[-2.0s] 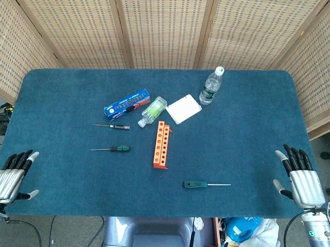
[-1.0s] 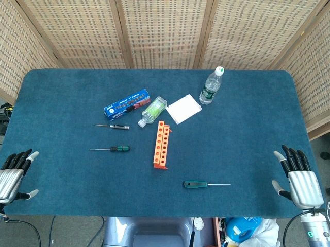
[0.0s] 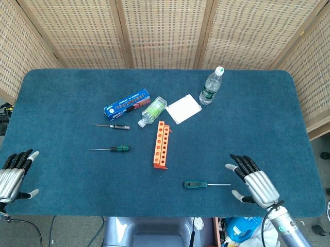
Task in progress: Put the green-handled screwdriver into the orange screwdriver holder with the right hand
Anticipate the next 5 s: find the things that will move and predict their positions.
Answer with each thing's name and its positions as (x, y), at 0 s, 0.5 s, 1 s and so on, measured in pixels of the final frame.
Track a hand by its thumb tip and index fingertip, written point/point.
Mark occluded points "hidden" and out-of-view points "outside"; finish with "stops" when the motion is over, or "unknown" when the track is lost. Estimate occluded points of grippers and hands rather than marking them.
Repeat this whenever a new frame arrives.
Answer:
large green-handled screwdriver: (203, 184) (203, 184) (203, 184) (203, 184) (203, 184) (203, 184) (203, 184) (203, 184) (203, 182) (202, 168) (206, 149)
left robot hand: (38, 190)/(39, 152) (39, 190)/(40, 152) (40, 190)/(41, 152) (41, 191)/(42, 153) (41, 190)/(42, 152) (42, 191)/(43, 153) (42, 191)/(44, 153) (42, 191)/(44, 153) (43, 191)/(45, 153) (44, 191)/(46, 153) (45, 192)/(48, 154)
right robot hand: (233, 191)/(226, 165) (217, 188)/(211, 170) (212, 188)/(207, 172) (204, 191)/(198, 176) (196, 190)/(191, 176) (191, 190)/(187, 176) (191, 189)/(187, 177) (191, 190)/(188, 178) (192, 187)/(190, 178) (196, 174)/(195, 163) (203, 155)/(204, 144)

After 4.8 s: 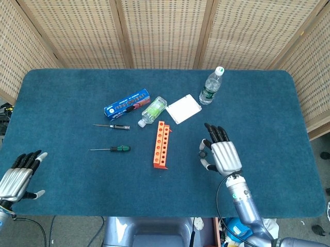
large green-handled screwdriver: (204, 154) (208, 142) (200, 137) (193, 132) (190, 129) (187, 132) (181, 135) (172, 135) (165, 135) (162, 136) (160, 136)
right robot hand: (202, 160)/(201, 149) (206, 148)/(207, 137) (199, 142)/(199, 131) (192, 137)/(192, 126) (190, 134)/(189, 123) (186, 137)/(185, 126) (181, 139)/(179, 129) (172, 140)/(171, 129) (165, 140)/(163, 127) (162, 140)/(160, 128) (160, 140)/(157, 129)

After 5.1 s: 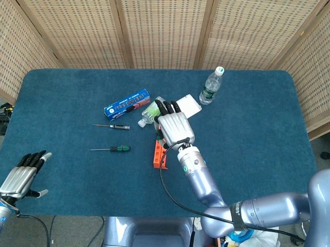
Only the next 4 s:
right robot hand: (160, 140)/(157, 129) (160, 141)/(157, 130) (161, 142)/(159, 131) (162, 143)/(160, 133) (163, 145)/(158, 130) (163, 142)/(157, 123) (185, 132)/(178, 110) (236, 145)/(230, 120) (261, 177)/(260, 147)

